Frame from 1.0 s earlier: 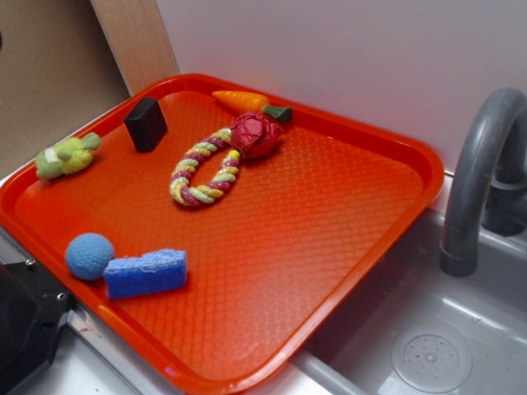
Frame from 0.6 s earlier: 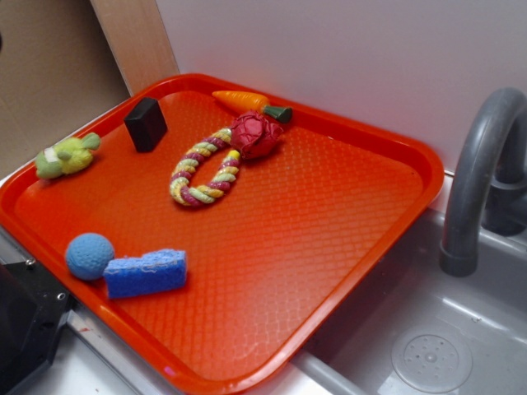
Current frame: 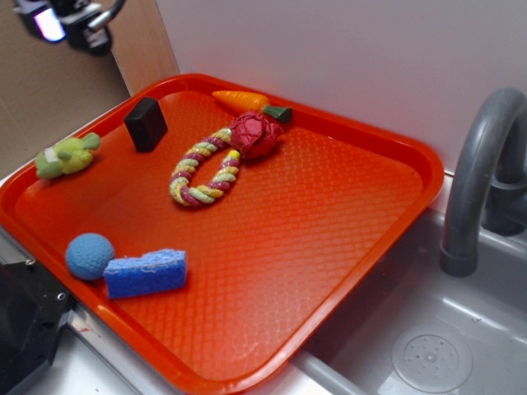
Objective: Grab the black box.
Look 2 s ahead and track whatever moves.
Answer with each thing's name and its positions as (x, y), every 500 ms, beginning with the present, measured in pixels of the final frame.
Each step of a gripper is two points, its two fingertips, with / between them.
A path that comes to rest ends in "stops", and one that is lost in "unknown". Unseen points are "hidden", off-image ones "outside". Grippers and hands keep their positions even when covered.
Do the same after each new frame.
black box: (146, 124) (146, 124) (146, 124) (144, 118) (132, 87)
robot's right gripper: (56, 40)/(93, 51) (92, 41)/(133, 48) (87, 73)/(141, 66) (121, 128)/(168, 121) (131, 123)/(162, 121)

